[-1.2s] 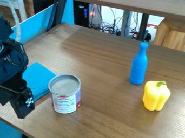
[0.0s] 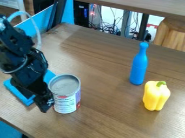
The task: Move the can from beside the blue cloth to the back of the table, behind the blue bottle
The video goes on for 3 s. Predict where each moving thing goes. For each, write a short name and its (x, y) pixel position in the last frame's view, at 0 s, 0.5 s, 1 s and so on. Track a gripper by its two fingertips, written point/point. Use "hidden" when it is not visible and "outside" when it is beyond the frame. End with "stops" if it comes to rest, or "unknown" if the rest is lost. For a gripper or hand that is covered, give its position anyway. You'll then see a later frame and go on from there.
metal can with white and purple label: (65, 94) (71, 90) (77, 84) (87, 72) (96, 61) (100, 51) (100, 50)
black robot gripper: (28, 99)/(44, 112) (42, 93)/(59, 106) (55, 86)/(72, 97) (67, 75)/(85, 84) (78, 63)/(95, 71) (82, 52)/(98, 58) (76, 47)/(93, 53)

